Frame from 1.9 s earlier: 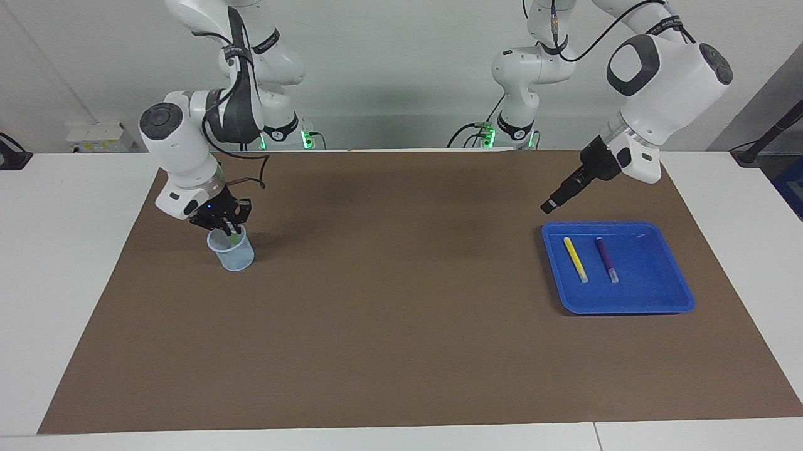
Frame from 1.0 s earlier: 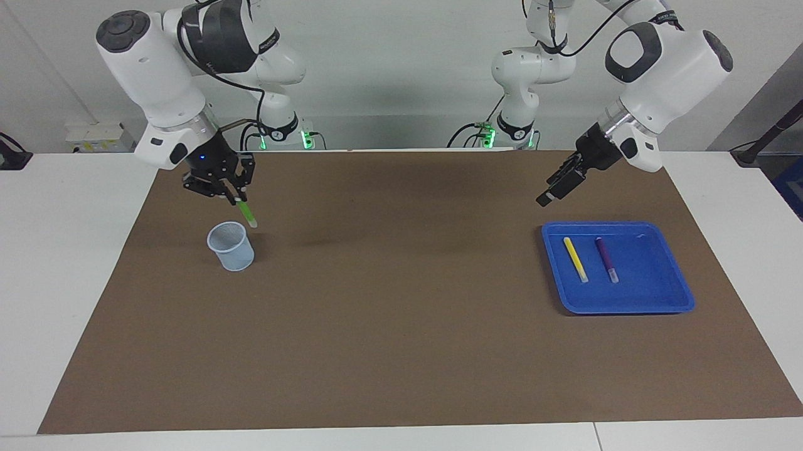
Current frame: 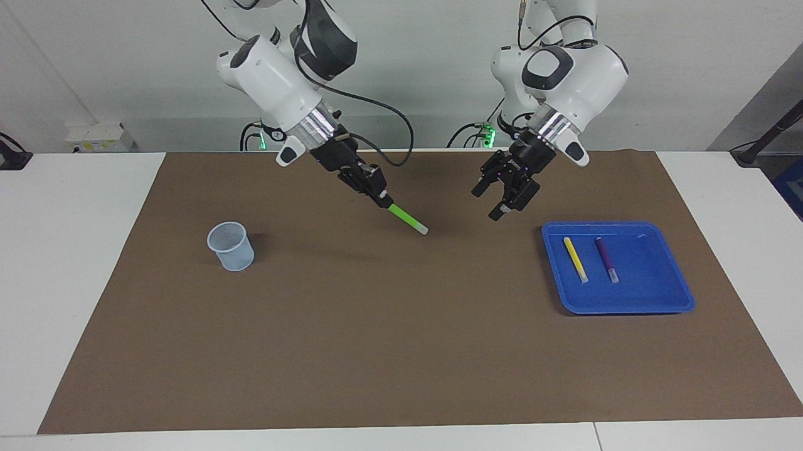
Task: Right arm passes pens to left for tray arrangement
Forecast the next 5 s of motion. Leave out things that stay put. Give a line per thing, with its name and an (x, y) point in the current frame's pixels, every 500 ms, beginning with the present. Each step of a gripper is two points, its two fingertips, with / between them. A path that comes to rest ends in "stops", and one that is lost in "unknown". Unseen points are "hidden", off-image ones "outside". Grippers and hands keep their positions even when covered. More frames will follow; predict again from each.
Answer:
green pen: (405, 217) (420, 219) (433, 221) (431, 222) (430, 222) (430, 223) (429, 222) (432, 223) (458, 224) (515, 216) (568, 212)
robot's left gripper: (494, 218)/(476, 196) (465, 213)/(444, 194) (448, 225)/(428, 207) (440, 230)/(419, 213) (425, 231)/(414, 221) (425, 230)/(414, 221) (423, 229)/(419, 225) (422, 229)/(419, 225) (448, 232)/(447, 229) (502, 220)/(504, 218) (572, 205)/(578, 204)
robot's right gripper: (386, 205)/(390, 206) (414, 205)/(417, 206) (412, 206)/(416, 207) (410, 207)/(414, 208) (409, 208)/(413, 209) (409, 208)/(413, 209) (409, 209)/(412, 210) (406, 208)/(415, 210) (383, 203)/(408, 206) (331, 206)/(366, 205) (261, 202)/(301, 200)

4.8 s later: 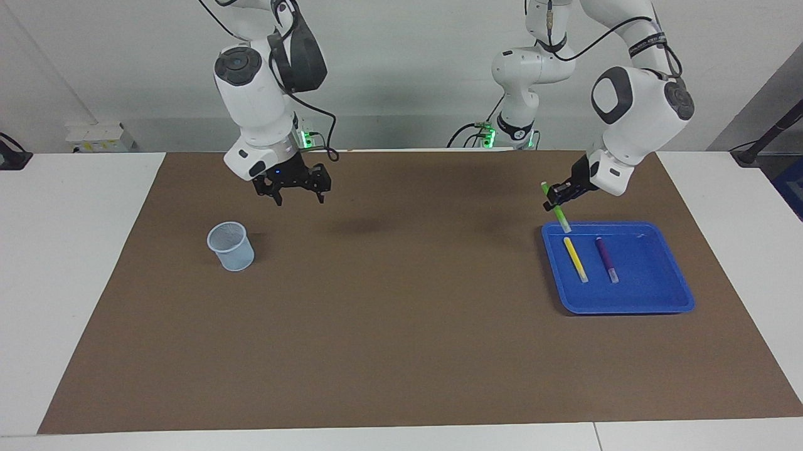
green pen: (556, 208) (592, 219) (627, 229) (630, 244) (634, 251) stops
robot's left gripper: (547, 209)/(552, 208) (606, 203)/(611, 203) (619, 225)/(625, 225) (623, 242)/(629, 242) (627, 250)/(633, 250) (627, 252)/(638, 252) (624, 253)/(645, 252) (634, 243)/(667, 242) (638, 227)/(673, 224) (623, 214)/(660, 210) (612, 185)/(652, 181)
robot's right gripper: (282, 203)/(321, 201) (233, 195)/(276, 193) (220, 202)/(264, 197) (230, 196)/(273, 192) (228, 195)/(271, 190) (225, 195)/(268, 191) (225, 193)/(268, 189) (218, 171)/(263, 167) (198, 172)/(242, 170) stops

